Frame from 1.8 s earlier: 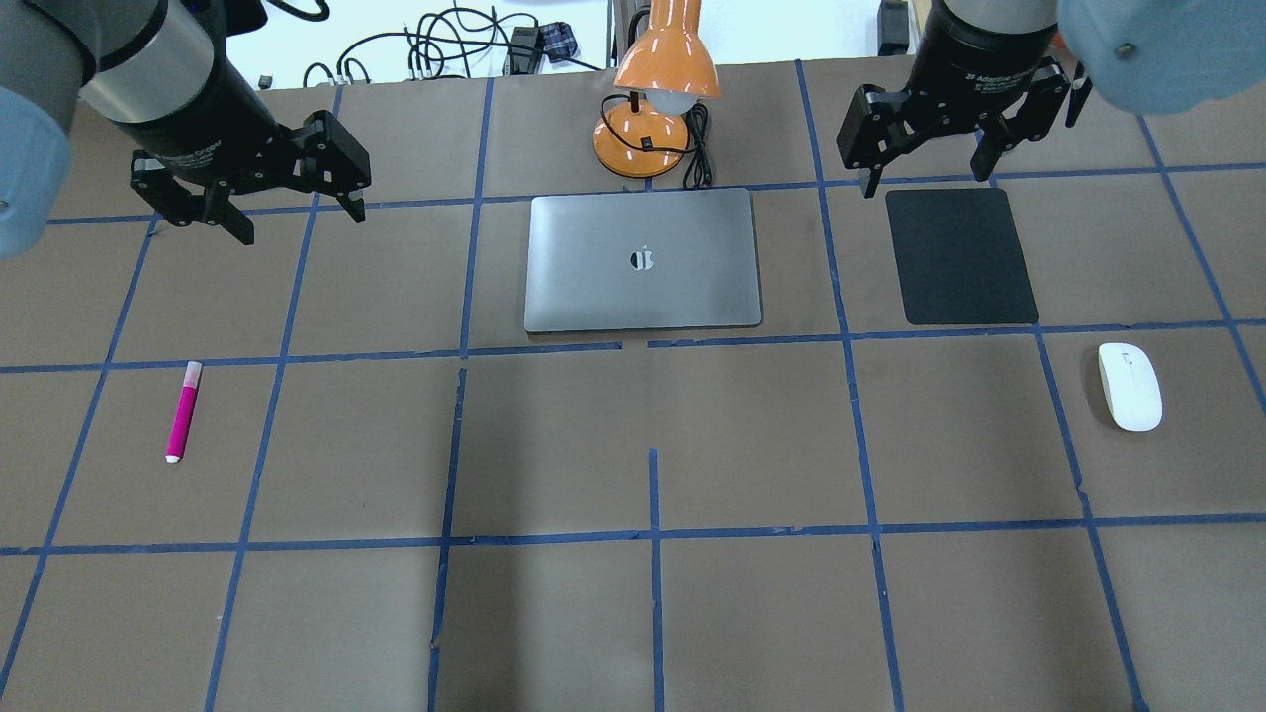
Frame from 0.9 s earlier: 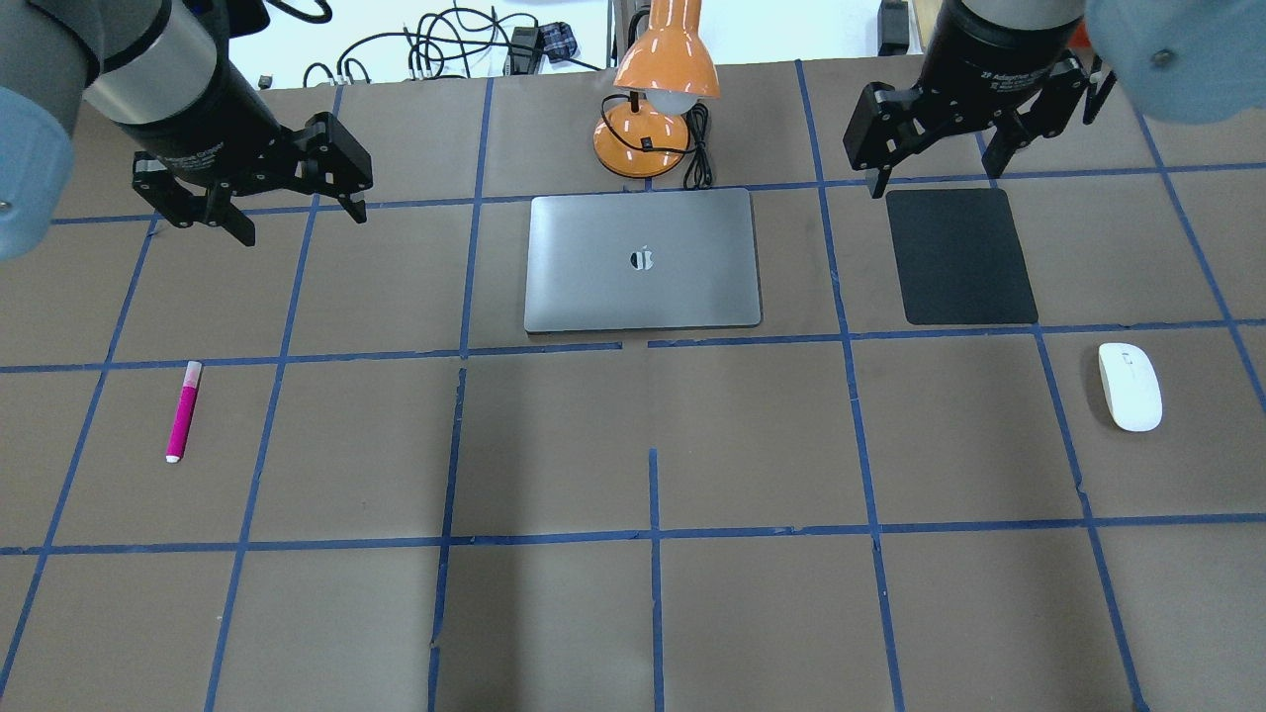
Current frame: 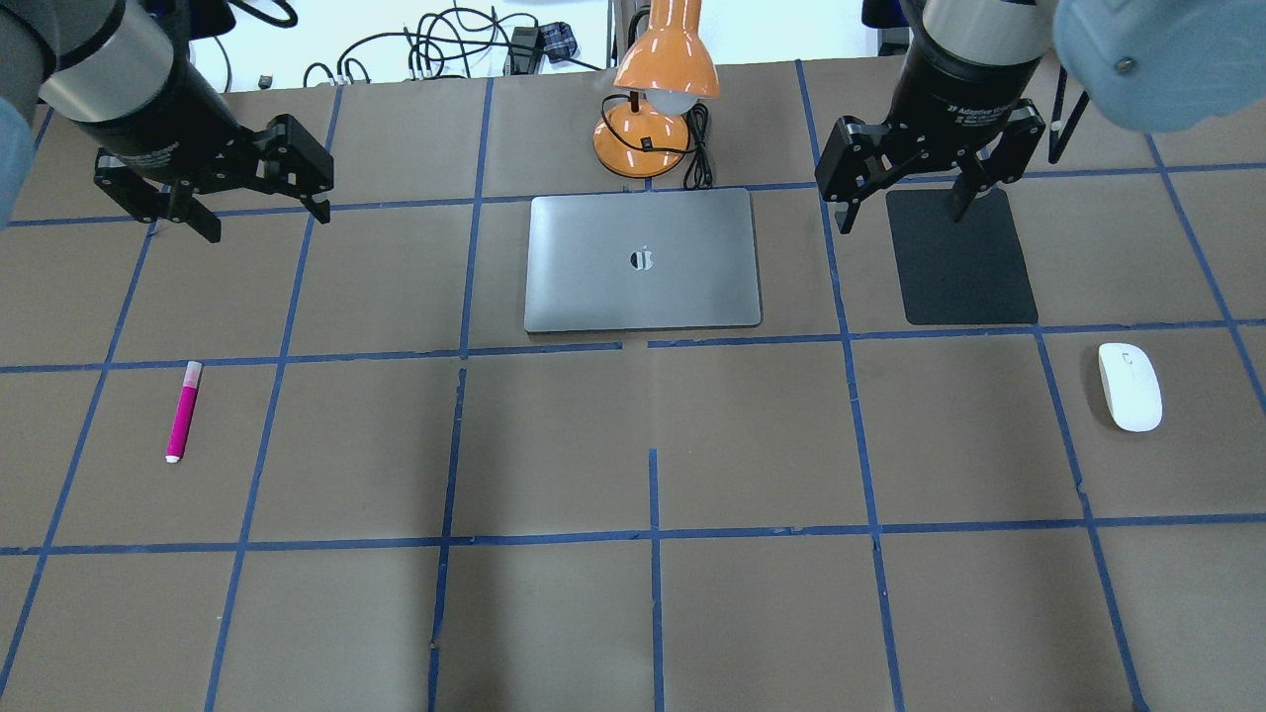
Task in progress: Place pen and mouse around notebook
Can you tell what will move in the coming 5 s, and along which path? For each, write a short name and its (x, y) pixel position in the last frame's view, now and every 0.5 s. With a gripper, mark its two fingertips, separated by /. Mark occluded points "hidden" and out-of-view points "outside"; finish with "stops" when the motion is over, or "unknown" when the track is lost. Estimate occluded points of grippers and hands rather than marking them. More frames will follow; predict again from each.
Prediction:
pink pen: (184, 411) (184, 411) (184, 411) (184, 411) (184, 411) (183, 411) (182, 411) (180, 394) (191, 368) (245, 349) (340, 329)
white computer mouse: (1130, 386) (1130, 386) (1130, 386) (1130, 386) (1130, 386) (1130, 386) (1130, 386) (1130, 386) (1130, 386) (1110, 366) (1058, 314)
robot's left gripper: (222, 234)/(321, 216) (105, 282)/(198, 261) (63, 354)/(148, 335) (117, 384)/(188, 379) (145, 402)/(208, 402) (155, 414)/(201, 413) (177, 418)/(188, 418) (166, 402)/(177, 402) (192, 367)/(205, 367) (232, 349)/(245, 346) (318, 326)/(329, 319)
robot's right gripper: (844, 223)/(945, 214) (847, 206)/(948, 194) (895, 244)/(991, 231) (1003, 284)/(1090, 272) (1061, 356)/(1141, 342) (1088, 384)/(1161, 369) (1089, 393)/(1158, 377) (1097, 395)/(1165, 379) (1098, 400)/(1159, 387) (1106, 395)/(1150, 386) (1080, 346)/(1124, 338)

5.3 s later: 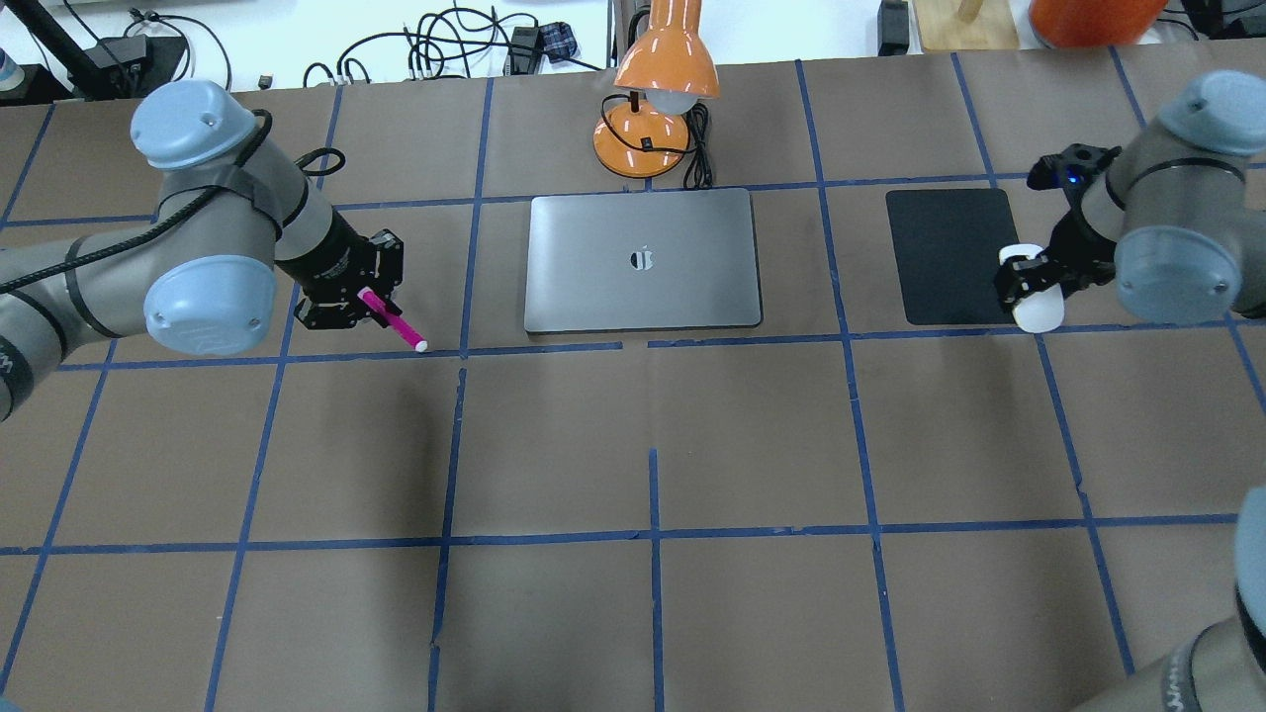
pink pen: (390, 318) (483, 346) (577, 374) (635, 391) (643, 405) stops
white computer mouse: (1031, 287) (997, 280) (964, 274) (948, 272) stops
robot's left gripper: (382, 322)/(392, 313) (509, 349)/(515, 338) (610, 389)/(613, 377) (644, 399)/(646, 387) (646, 413)/(647, 402) (637, 419)/(645, 368) (573, 406)/(603, 341) (421, 403)/(500, 350) (304, 341)/(401, 321) (258, 276)/(357, 273) (256, 273)/(356, 270)
robot's right gripper: (1008, 305)/(1053, 298) (928, 275)/(972, 272) (925, 278)/(971, 275) (924, 265)/(991, 261) (906, 242)/(981, 234) (845, 260)/(937, 244) (846, 226)/(951, 206) (854, 222)/(955, 208) stops

